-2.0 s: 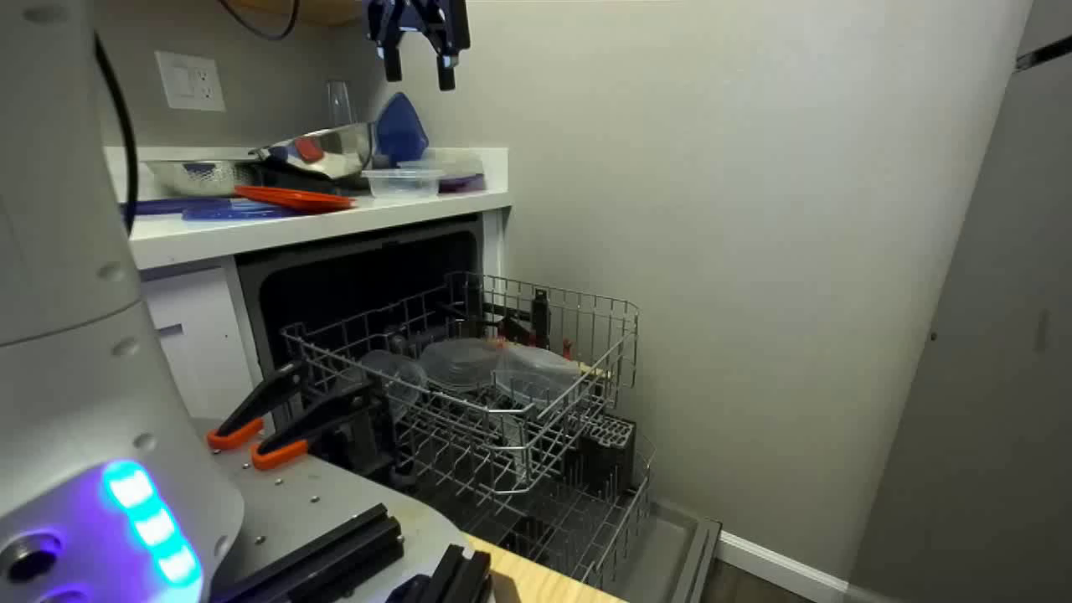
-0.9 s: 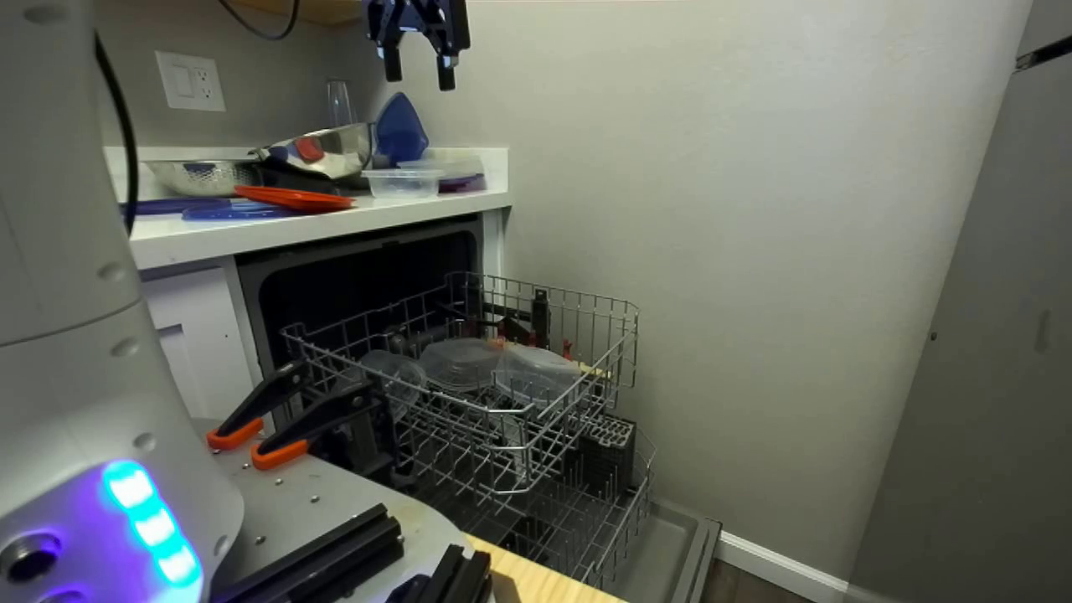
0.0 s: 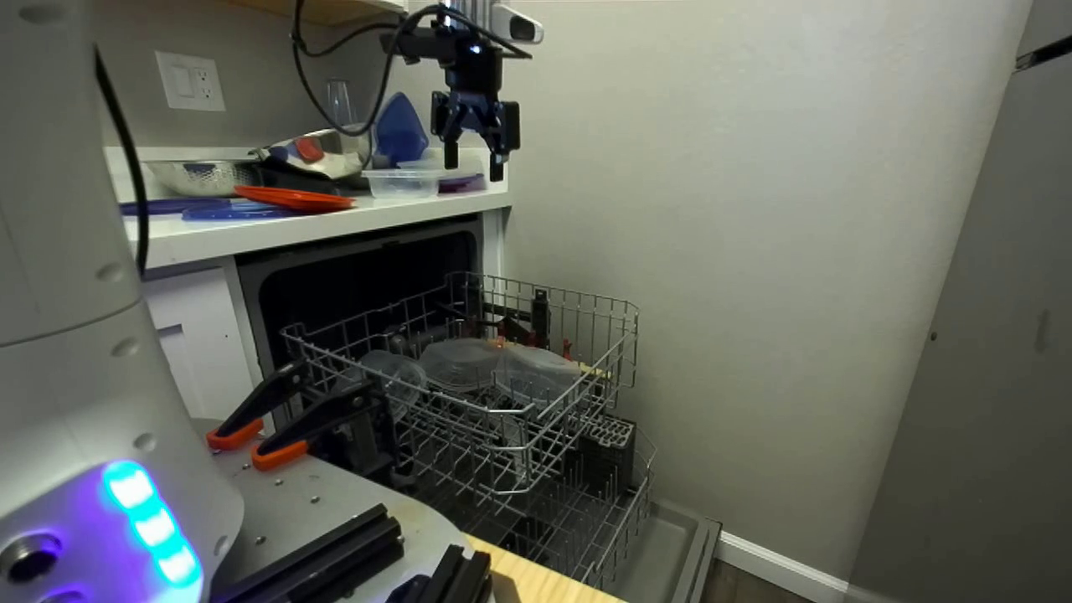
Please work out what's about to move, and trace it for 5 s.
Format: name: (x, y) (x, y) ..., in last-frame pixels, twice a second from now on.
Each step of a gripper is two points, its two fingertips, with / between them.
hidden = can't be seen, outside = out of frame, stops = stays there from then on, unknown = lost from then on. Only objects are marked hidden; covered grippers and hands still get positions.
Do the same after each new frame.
gripper: (494, 180)/(453, 169) (514, 220)/(475, 210) (527, 245)/(489, 234) (527, 251)/(490, 241) (525, 260)/(487, 249) (531, 276)/(490, 265) (529, 278)/(488, 267) (529, 278)/(488, 267) (511, 293)/(470, 278) (469, 328)/(429, 304) (437, 358)/(400, 328)

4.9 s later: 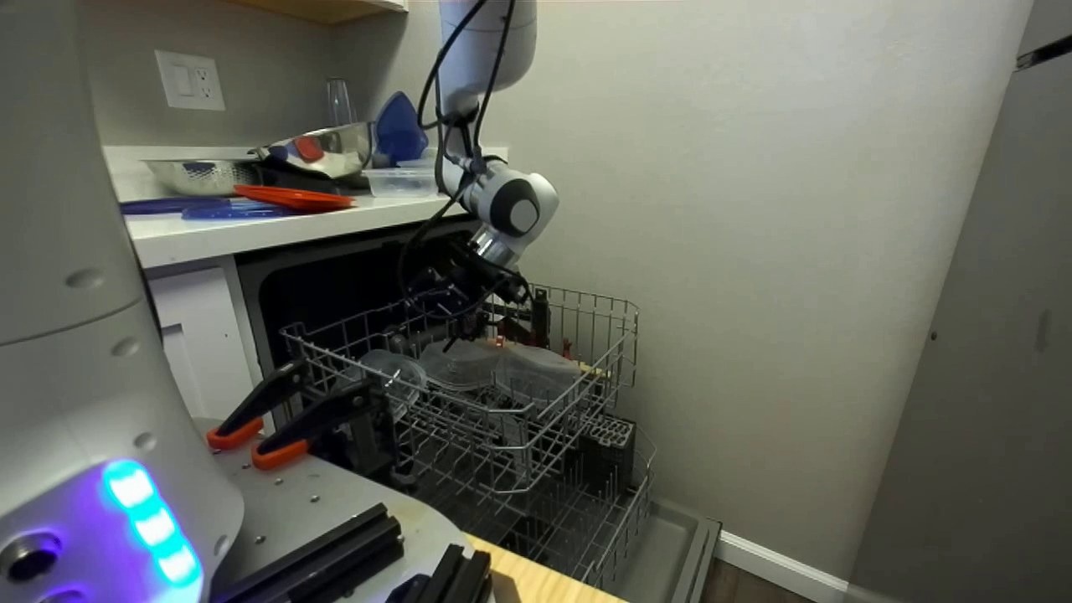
gripper: (443, 351)/(405, 322) (434, 370)/(399, 338) (425, 376)/(391, 346) (417, 387)/(380, 360) (429, 390)/(388, 369) (438, 370)/(394, 355) (438, 362)/(393, 347) (441, 370)/(395, 359) (440, 372)/(395, 361) (431, 380)/(385, 370) (428, 378)/(382, 371)

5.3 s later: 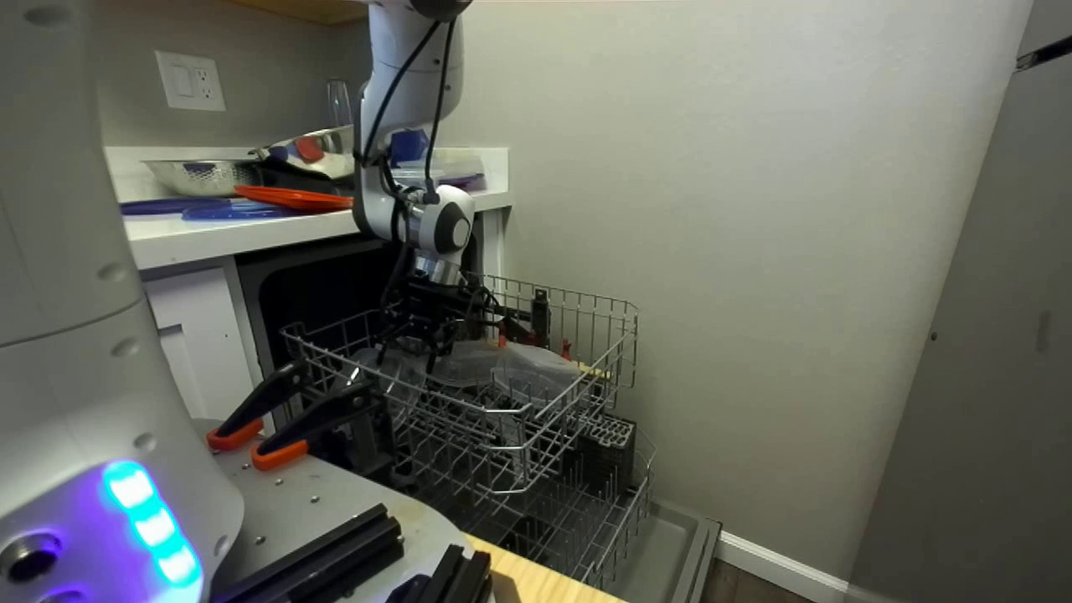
clear plastic container: (385, 382) (380, 381) (379, 380) (375, 376) (370, 370) (367, 368) (365, 368) (360, 367) stops
gripper: (426, 374)/(381, 365) (420, 367)/(380, 349) (419, 367)/(381, 348) (411, 368)/(373, 350) (407, 364)/(369, 348) (403, 359)/(369, 345) (400, 356)/(370, 343) (389, 348)/(368, 336) (380, 344)/(364, 329) stops

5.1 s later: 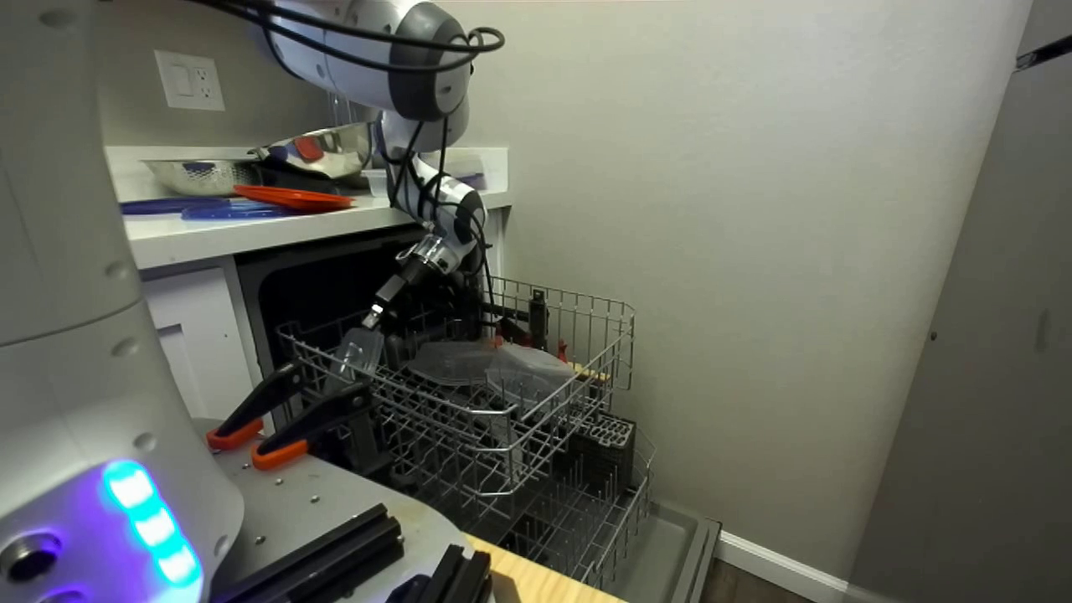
clear plastic container: (353, 367) (361, 369) (371, 375) (379, 381) (381, 381) (372, 375) (360, 368) (358, 365) (358, 365) (359, 361) (363, 352)
gripper: (376, 348)/(367, 330) (390, 359)/(381, 341) (412, 363)/(393, 350) (427, 367)/(398, 354) (428, 366)/(394, 354) (412, 358)/(380, 345) (390, 350)/(361, 334) (382, 358)/(353, 341) (380, 361)/(357, 349) (372, 359)/(364, 356) (375, 348)/(373, 348)

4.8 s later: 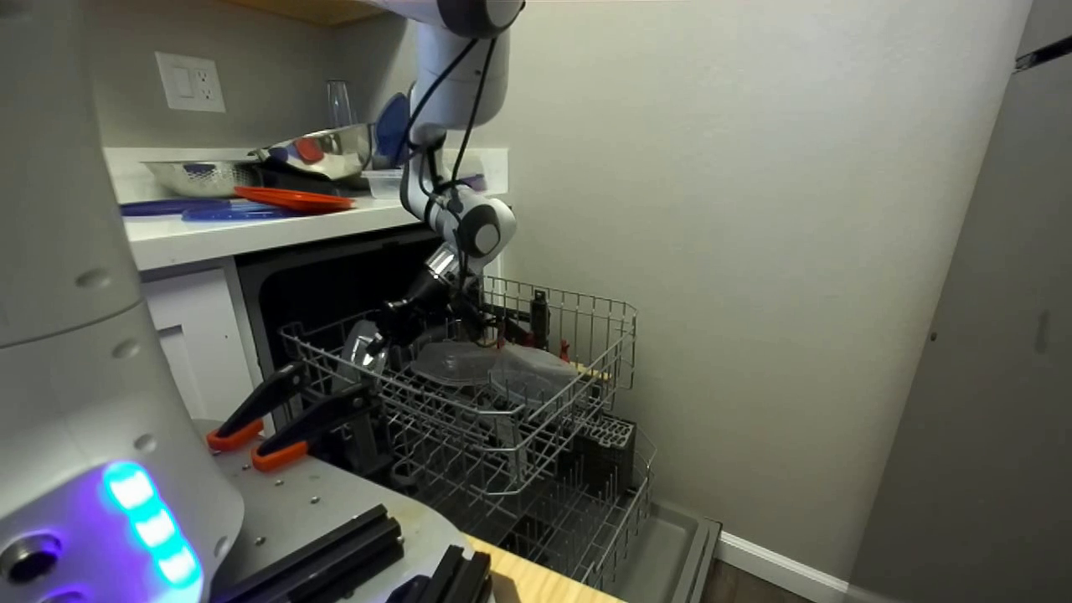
clear plastic container: (360, 357) (366, 344) (368, 328) (376, 301) (382, 288) (396, 278) (410, 268) (408, 250) (403, 214) (386, 187) (381, 183)
gripper: (374, 355)/(371, 354) (377, 341)/(376, 340) (376, 324)/(375, 323) (372, 289)/(370, 288) (373, 276)/(371, 275) (389, 267)/(387, 266) (389, 247)/(386, 246) (381, 227)/(377, 227) (369, 188)/(366, 187) (348, 167)/(345, 167) (340, 166)/(337, 166)

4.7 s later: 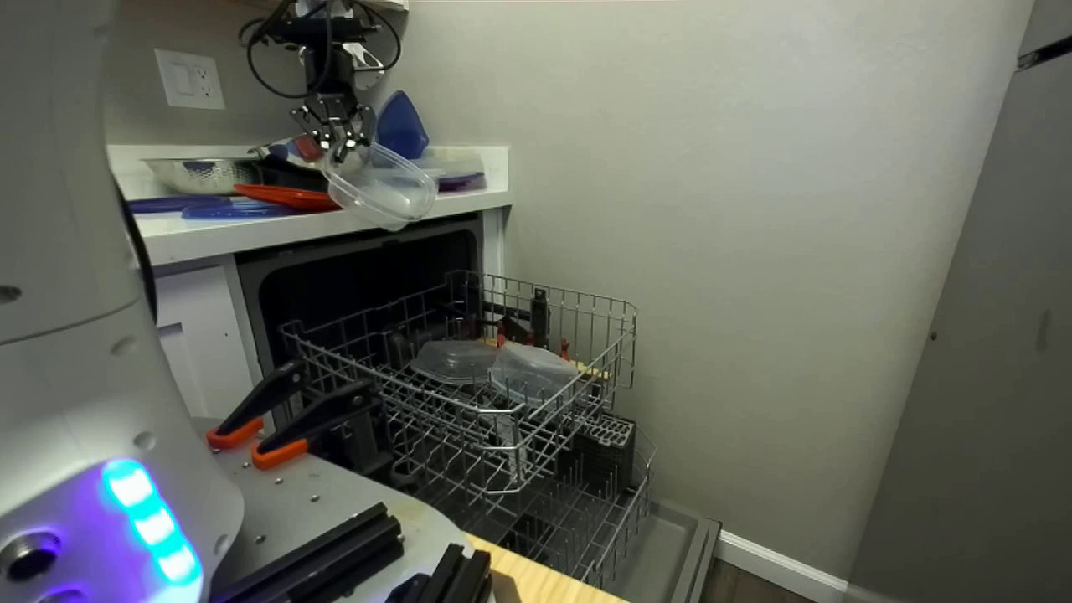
clear plastic container: (382, 186) (380, 180) (388, 175) (392, 173) (392, 173) (395, 157) (399, 142) (399, 116) (400, 90) stops
gripper: (341, 166)/(338, 167) (340, 164)/(337, 165) (348, 161)/(344, 162) (352, 160)/(349, 161) (352, 160)/(349, 161) (353, 161)/(350, 163) (359, 130)/(356, 131) (363, 82)/(360, 83) (370, 83)/(368, 85) (369, 84)/(367, 86) (372, 94)/(370, 96)

